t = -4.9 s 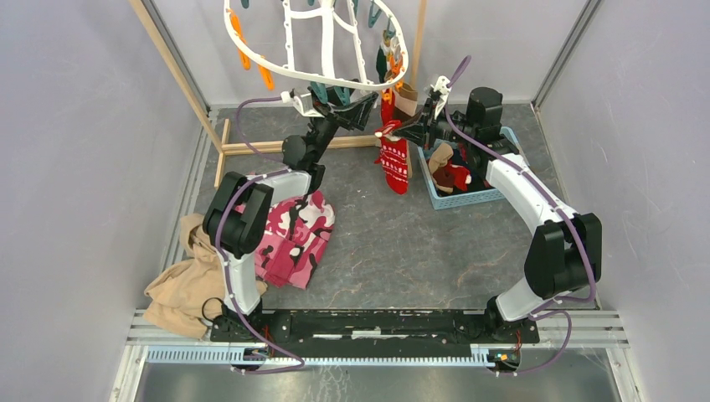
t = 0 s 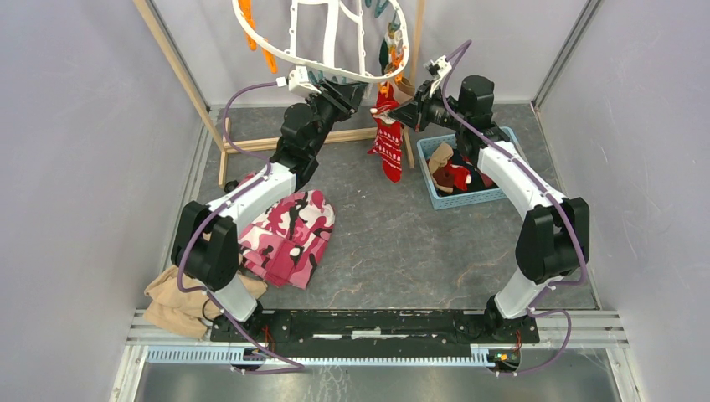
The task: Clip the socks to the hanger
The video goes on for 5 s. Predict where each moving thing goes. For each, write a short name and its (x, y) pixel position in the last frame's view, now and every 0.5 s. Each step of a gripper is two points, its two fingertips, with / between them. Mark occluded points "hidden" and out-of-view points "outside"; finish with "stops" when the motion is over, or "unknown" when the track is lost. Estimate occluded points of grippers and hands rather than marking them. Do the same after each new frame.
robot's left gripper: (356, 86)/(364, 81) (355, 86)/(366, 81) (349, 112)/(360, 116) (358, 118)/(371, 143) (369, 88)/(388, 111) (368, 80)/(388, 99) (367, 77)/(387, 95) (362, 78)/(381, 94) (364, 73)/(379, 89) (367, 77)/(379, 91) (370, 77)/(377, 85)

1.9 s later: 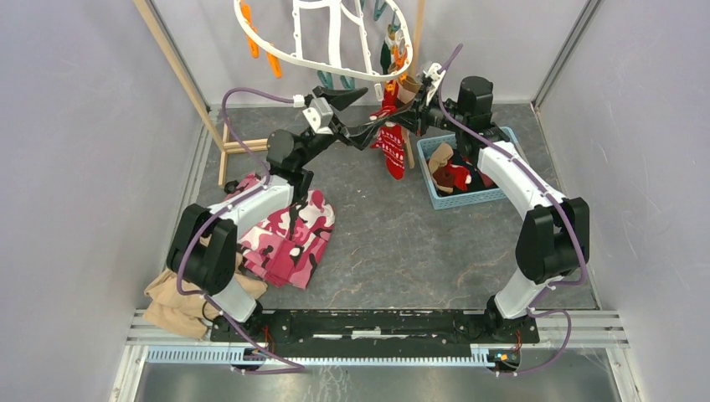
red patterned Christmas sock: (393, 144) (393, 144) (392, 146) (391, 147) (391, 147) (391, 147) (391, 147) (388, 147) (383, 147) (372, 150) (365, 144)
robot's left gripper: (368, 90)/(386, 115) (369, 83)/(388, 103) (368, 78)/(389, 96) (361, 78)/(381, 94) (364, 74)/(380, 91) (366, 77)/(379, 91) (368, 75)/(378, 86) (373, 81)/(375, 83) stops
robot's right gripper: (390, 116)/(390, 116) (390, 116)/(390, 116) (391, 117)/(391, 116) (391, 117)/(391, 116) (391, 116)/(391, 116) (391, 117)/(391, 116) (391, 117)/(391, 116) (392, 116)/(392, 116) (387, 117)/(387, 117) (371, 121)/(371, 121) (366, 114)/(366, 114)

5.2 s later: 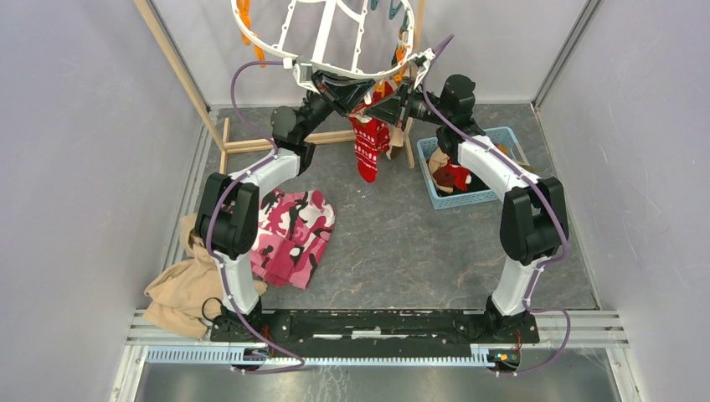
red patterned Christmas sock: (365, 144) (368, 142) (371, 140) (372, 141) (373, 141) (373, 143) (372, 144) (361, 136) (355, 130) stops
robot's left gripper: (372, 77)/(373, 79) (371, 77)/(372, 78) (371, 77)/(372, 79) (371, 77)/(372, 78) (370, 76)/(371, 78) (370, 77)/(371, 78) (366, 77)/(375, 90) (348, 89)/(364, 101) (321, 122)/(343, 130) (304, 161)/(325, 168) (294, 177)/(315, 187)
robot's right gripper: (366, 110)/(366, 110) (372, 103)/(372, 103) (373, 100)/(373, 100) (372, 100)/(372, 100) (372, 102)/(372, 102) (371, 104)/(371, 104) (371, 104)/(371, 104) (371, 118)/(375, 112) (406, 137)/(414, 124) (460, 144)/(485, 117) (424, 135)/(433, 128)

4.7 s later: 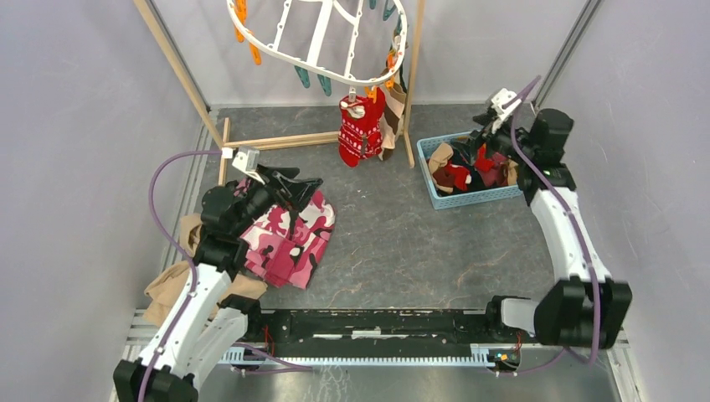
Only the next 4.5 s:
robot's left gripper: (299, 169)/(320, 179) (291, 185)/(312, 195) (291, 186)/(312, 195) (297, 184)/(316, 196) (287, 177)/(309, 189) (279, 179)/(303, 193) (282, 181)/(307, 190) (276, 184)/(303, 191) (270, 184)/(297, 190) (269, 185)/(296, 191)
robot's right gripper: (451, 140)/(472, 119) (388, 121)/(394, 116) (369, 158)/(375, 139) (437, 163)/(454, 132) (479, 145)/(512, 126) (474, 146)/(506, 130) (468, 154)/(498, 137) (463, 162)/(491, 146) stops

